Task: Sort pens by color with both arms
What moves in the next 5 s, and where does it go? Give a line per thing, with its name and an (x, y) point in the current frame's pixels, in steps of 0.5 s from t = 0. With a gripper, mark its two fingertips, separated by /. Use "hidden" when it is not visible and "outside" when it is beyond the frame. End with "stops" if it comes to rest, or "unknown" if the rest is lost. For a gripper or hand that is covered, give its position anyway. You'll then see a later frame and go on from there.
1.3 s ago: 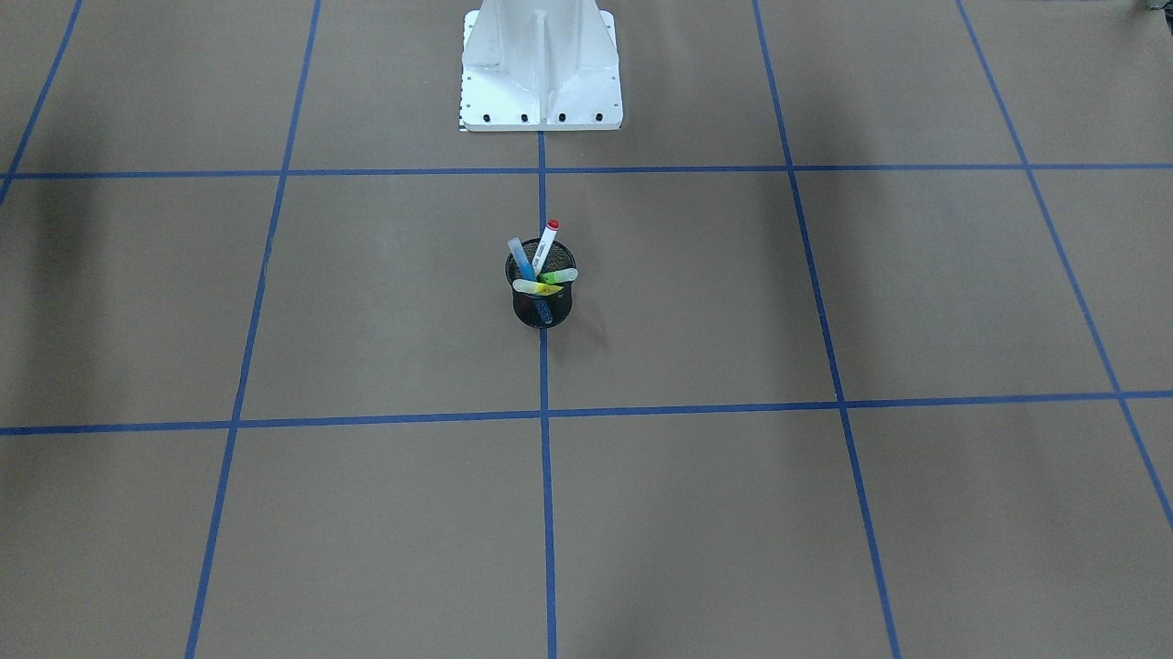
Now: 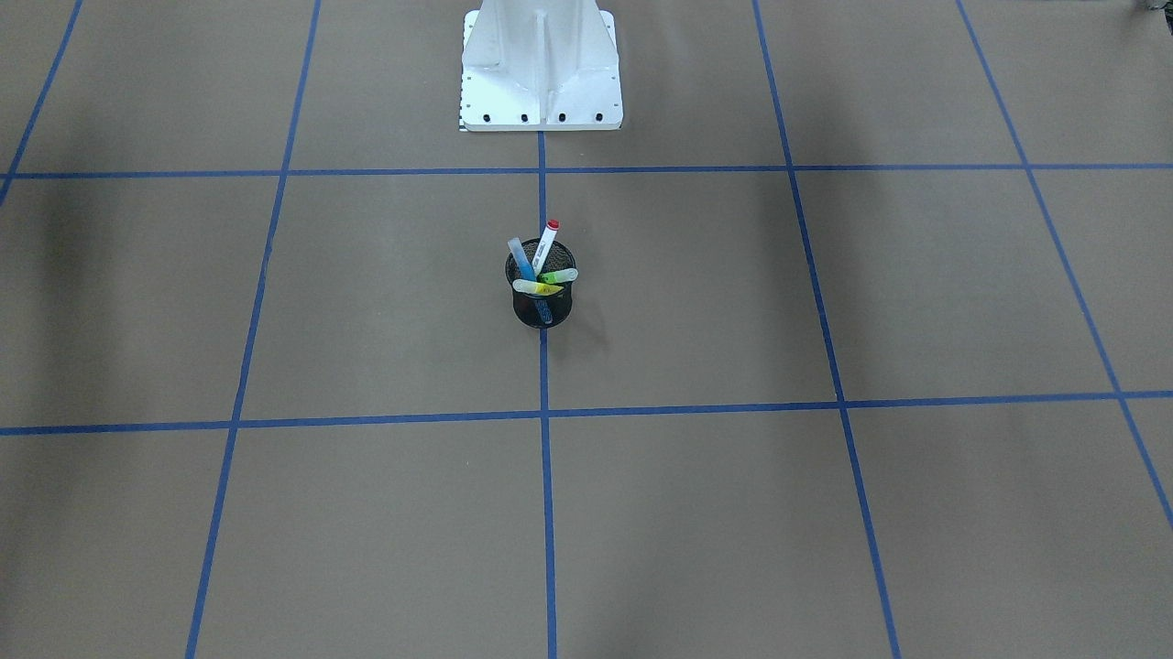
robot's right gripper: outside (30, 304)/outside (234, 277)/(161, 327) (392, 217)/(334, 272) (491, 188)/(438, 237) (541, 209)/(490, 252) (533, 221)/(487, 254) (527, 228)/(487, 255) (533, 231)/(495, 257) stops

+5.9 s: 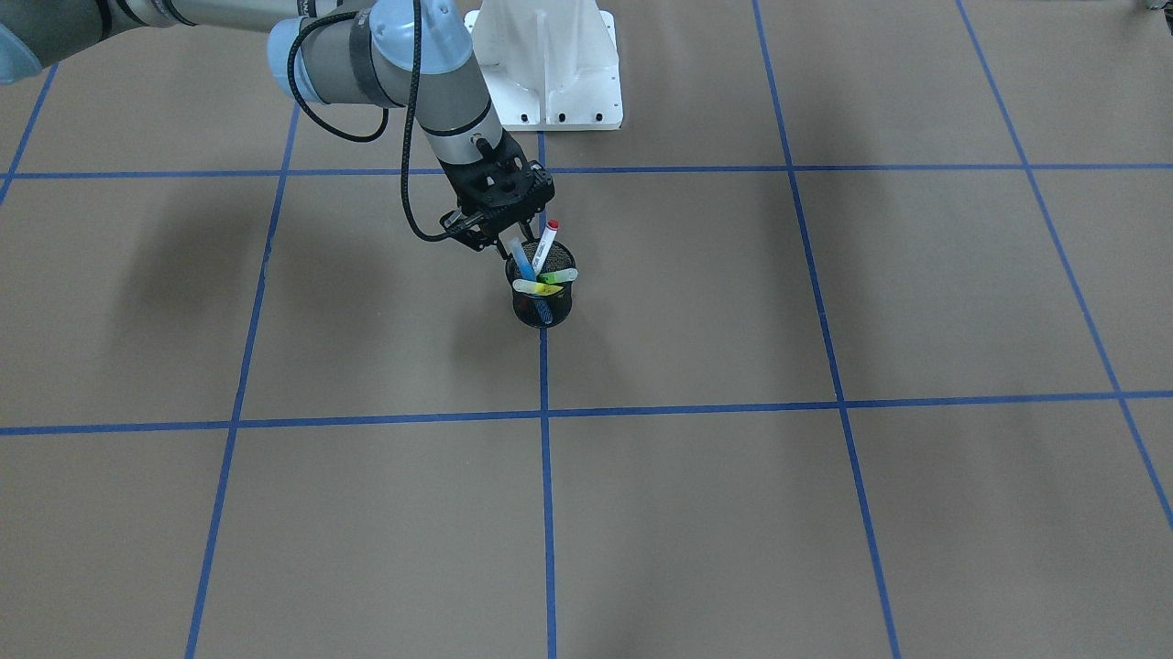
blue pen: (530, 280) (530, 280) (531, 280) (534, 279) (524, 267) (515, 255) (486, 249) (482, 311) (480, 376) (481, 419) (488, 423)
robot's left gripper: outside outside outside outside outside outside outside outside outside (1139, 222)/(1084, 209) (986, 238)/(925, 231)
robot's right gripper: (529, 241)/(505, 257) (526, 245)/(508, 257) (523, 249)/(510, 257) (524, 249)/(514, 256) (527, 246)/(515, 253) (508, 220)/(496, 226) (475, 209)/(461, 216) (471, 257)/(456, 262) (472, 344)/(457, 347) (481, 394)/(467, 396) (491, 390)/(478, 392)

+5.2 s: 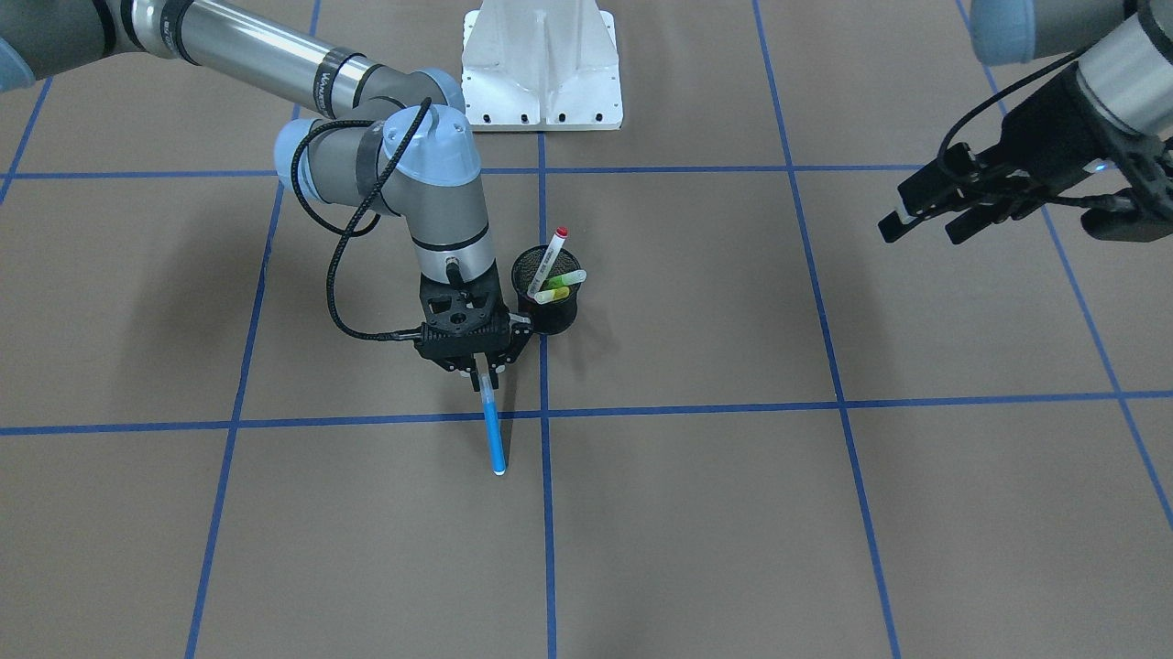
robot's left gripper: (948, 239)/(885, 235) (894, 239)/(829, 238) (822, 244)/(754, 242) (727, 235)/(657, 231) (658, 242)/(589, 232) (614, 250)/(548, 234) (596, 242)/(537, 224) (577, 245)/(530, 228) (575, 247)/(533, 232) (567, 248)/(543, 239) (563, 248)/(548, 243)
robot's right gripper: (492, 387)/(479, 389) (492, 381)/(475, 383) (490, 376)/(419, 388) (406, 381)/(321, 394) (343, 378)/(252, 390) (325, 382)/(232, 394) (317, 386)/(223, 396) stops

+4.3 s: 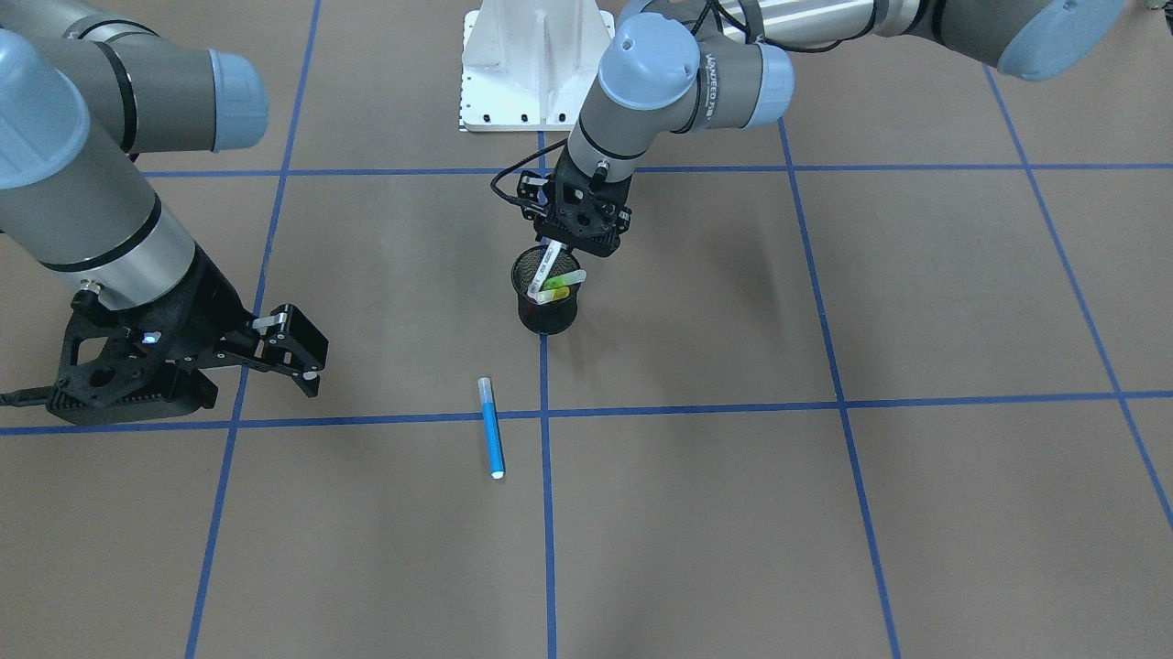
white marker with red cap: (544, 269) (544, 269) (544, 265) (544, 248) (544, 231) (559, 249) (568, 286) (561, 380) (551, 432) (538, 442) (530, 434)
robot's left gripper: (570, 248)/(539, 236) (564, 248)/(546, 242) (560, 247)/(548, 243) (558, 239)/(545, 234) (563, 203)/(550, 198) (569, 190)/(555, 185) (580, 251)/(565, 249) (570, 335)/(554, 336) (552, 410)/(536, 411) (546, 418)/(531, 419) (533, 399)/(518, 400)
robot's right gripper: (312, 389)/(218, 400) (311, 390)/(218, 400) (312, 389)/(219, 400) (312, 389)/(218, 400) (312, 389)/(219, 400) (309, 390)/(216, 401) (285, 383)/(192, 396) (268, 374)/(175, 389) stops

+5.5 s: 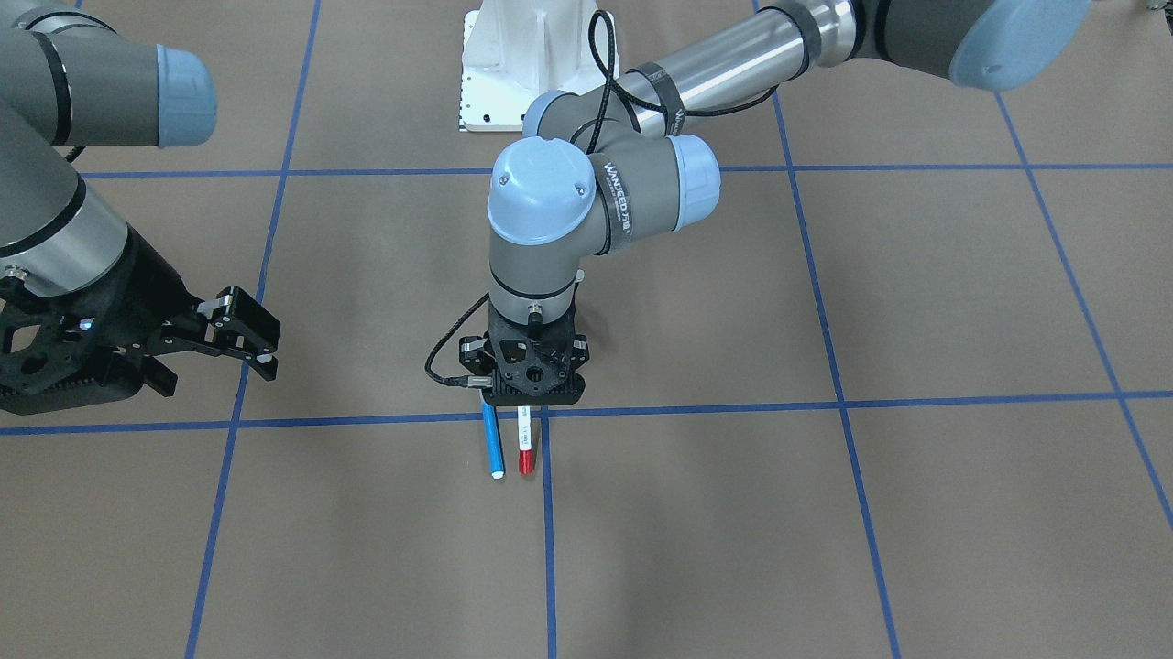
robot's left gripper: (532, 391)/(509, 391) (550, 380)/(508, 379) (654, 379)/(612, 374) (756, 373)/(714, 365) (816, 375)/(774, 366) (877, 388)/(833, 376) (900, 392)/(856, 379) (906, 390)/(862, 378) (908, 390)/(865, 378) (916, 391)/(872, 378) (927, 391)/(884, 376)
robot's right gripper: (271, 373)/(178, 388) (284, 374)/(192, 387) (366, 371)/(278, 374) (471, 351)/(390, 339) (550, 330)/(483, 298) (576, 322)/(521, 280) (590, 294)/(540, 249) (590, 291)/(548, 246) (579, 296)/(549, 258) stops

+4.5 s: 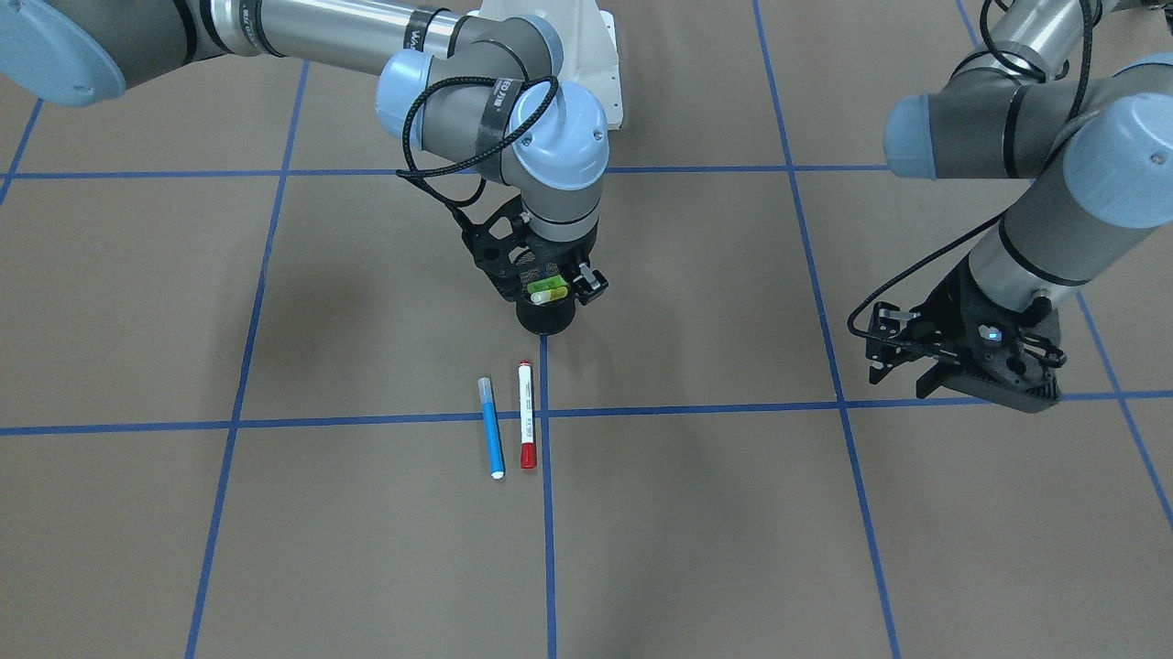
green pen: (555, 282) (555, 281) (554, 279) (551, 276) (549, 274) (550, 271) (553, 269) (556, 240) (564, 227) (576, 230) (566, 280)
robot's right gripper: (576, 294)/(549, 258) (579, 287)/(553, 252) (580, 278)/(559, 249) (581, 266)/(564, 245) (572, 267)/(559, 249) (569, 264)/(561, 253) (572, 259)/(564, 249) (574, 229)/(566, 219) (585, 189)/(576, 179) (598, 194)/(589, 186) (583, 247)/(571, 241)

